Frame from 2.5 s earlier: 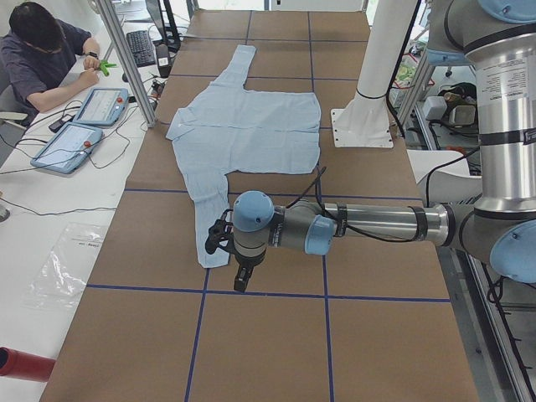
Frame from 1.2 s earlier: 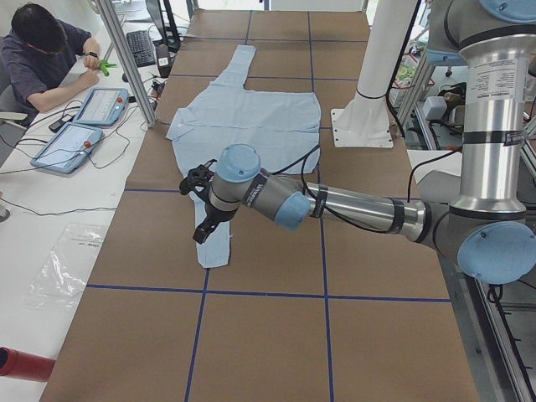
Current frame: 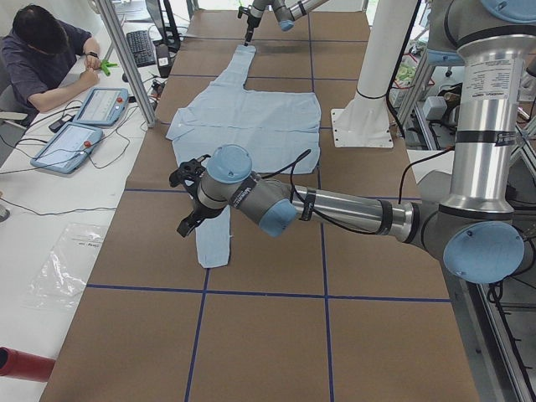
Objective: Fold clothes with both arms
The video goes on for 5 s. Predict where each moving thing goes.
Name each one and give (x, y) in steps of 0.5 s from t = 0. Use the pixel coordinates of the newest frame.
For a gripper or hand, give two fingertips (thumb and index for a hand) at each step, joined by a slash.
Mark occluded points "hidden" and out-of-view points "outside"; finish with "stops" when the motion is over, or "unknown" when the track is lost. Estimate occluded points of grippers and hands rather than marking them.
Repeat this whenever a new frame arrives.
robot's right gripper: (246, 47)/(247, 39) (246, 50)/(248, 44) (247, 51)/(248, 45) (245, 48)/(245, 48) (228, 46)/(228, 45) (211, 62)/(211, 61) (208, 91)/(208, 91) (218, 115)/(218, 115) (226, 125)/(225, 122) (224, 117)/(224, 107) (213, 79)/(216, 68)

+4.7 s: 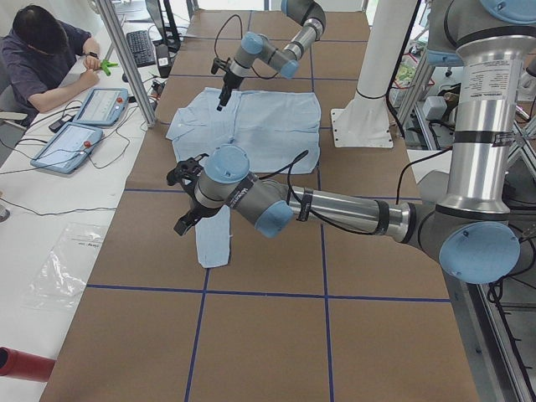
robot's left gripper: (183, 230)/(206, 211) (186, 242)/(204, 220) (197, 251)/(209, 230) (213, 256)/(219, 241) (220, 262)/(225, 247) (221, 262)/(226, 248) (222, 263)/(227, 249) (223, 260)/(226, 252) (225, 255)/(225, 255) (222, 227)/(222, 227) (211, 169)/(211, 168)
robot's right gripper: (218, 108)/(220, 98) (216, 62)/(217, 52) (227, 27)/(226, 18) (230, 20)/(230, 11) stops

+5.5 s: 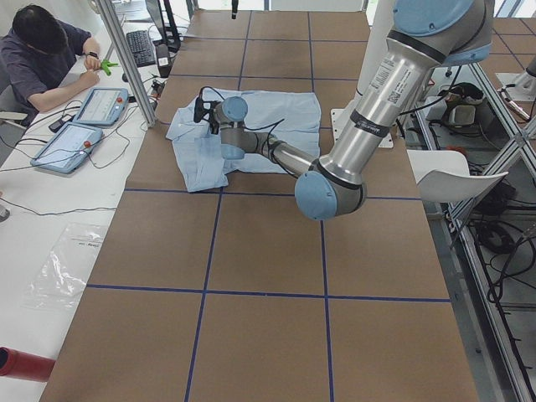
robot's left gripper: (211, 120)/(211, 119) (220, 94)/(220, 94) (236, 91)/(236, 91) (245, 96)/(248, 84) (253, 103)/(261, 86) (262, 131)/(270, 114) (280, 161)/(287, 144) (296, 174)/(300, 157) (303, 170)/(304, 163) (304, 172)/(305, 165) (304, 174)/(305, 167)
robot's right gripper: (234, 20)/(234, 11) (234, 20)/(234, 11) (234, 20)/(234, 11) (234, 20)/(234, 11) (240, 28)/(240, 19) (260, 49)/(262, 42) (284, 66)/(287, 59) (293, 73)/(295, 65) stops

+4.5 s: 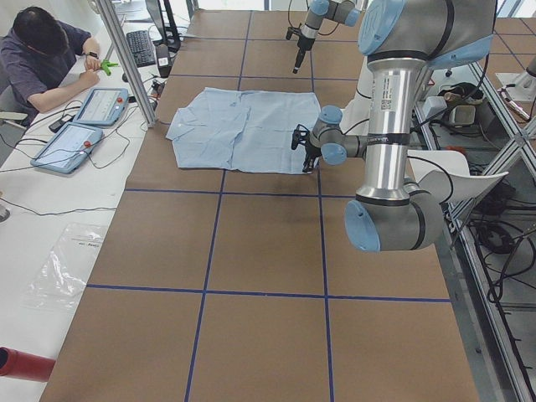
hand on the left: (94, 70)/(99, 74) (94, 70)/(99, 74) (94, 70)/(99, 74) (94, 70)/(99, 74) (94, 70)/(99, 74) (94, 70)/(99, 74) (94, 70)/(99, 74) (94, 70)/(99, 74) (94, 70)/(99, 74) (86, 61)/(91, 64) (70, 44)/(76, 46)
robot's left gripper: (304, 172)/(305, 165) (304, 174)/(305, 167) (305, 173)/(306, 168) (306, 167)/(306, 167) (306, 159)/(306, 158) (304, 157)/(304, 157) stops
robot's right gripper: (294, 74)/(296, 66) (294, 74)/(296, 67) (294, 74)/(296, 67) (295, 75)/(297, 67) (297, 82)/(300, 75) (306, 90)/(307, 86) (310, 95)/(311, 91) stops

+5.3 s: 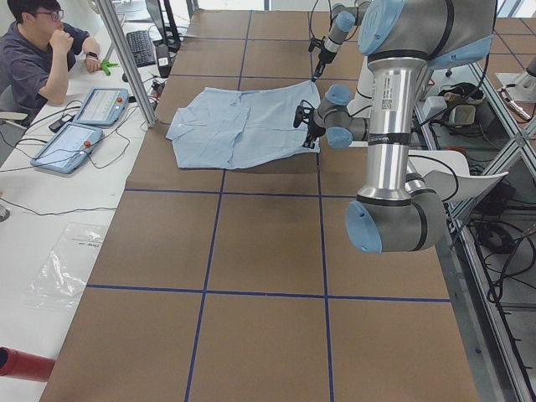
hand on the left: (59, 32)/(65, 33) (51, 34)/(58, 35) (44, 35)/(50, 37) (41, 36)/(48, 37) (43, 35)/(50, 35) (44, 34)/(52, 34) (45, 34)/(53, 34) (45, 34)/(53, 34) (45, 35)/(53, 35) stops
robot's left gripper: (305, 145)/(305, 145) (325, 112)/(325, 112) (305, 102)/(305, 102) (266, 107)/(266, 107) (237, 116)/(237, 116) (214, 137)/(214, 137) (212, 152)/(212, 152) (213, 158)/(214, 156) (222, 157)/(229, 145) (255, 164)/(262, 148) (266, 168)/(272, 154)
robot's right gripper: (313, 81)/(313, 81) (322, 51)/(322, 51) (309, 42)/(309, 42) (278, 40)/(278, 39) (246, 54)/(246, 54) (232, 69)/(232, 69) (235, 80)/(235, 80) (236, 83)/(237, 80) (233, 76)/(237, 67) stops

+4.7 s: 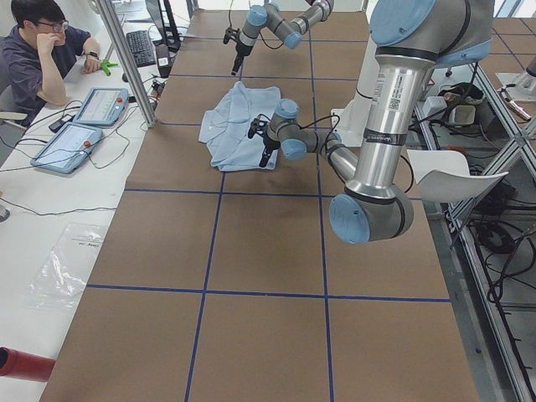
light blue shirt: (242, 130) (242, 130) (242, 130) (242, 130) (235, 142) (229, 153) (223, 163) (222, 164) stops
hand on the left: (46, 35)/(54, 36) (45, 40)/(53, 40) (44, 44)/(52, 44) (44, 44)/(52, 44) (44, 44)/(52, 44) (44, 44)/(52, 44) (45, 43)/(53, 43) (50, 43)/(58, 43) (54, 42)/(63, 43) (57, 40)/(66, 42) (56, 37)/(64, 38)
robot's left gripper: (261, 166)/(267, 151) (267, 167)/(272, 157) (269, 164)/(272, 158) (270, 162)/(270, 162) (253, 177)/(253, 177) (199, 196)/(199, 196) (163, 189)/(163, 189) (158, 193)/(167, 187) (159, 193)/(175, 182) stops
robot's right gripper: (233, 75)/(237, 64) (233, 75)/(237, 64) (234, 75)/(237, 64) (234, 76)/(238, 65) (234, 76)/(238, 66) (234, 78)/(238, 68) (236, 82)/(239, 73) (226, 99)/(233, 90) (220, 121)/(230, 115) (221, 133)/(232, 127) (224, 134)/(234, 128)

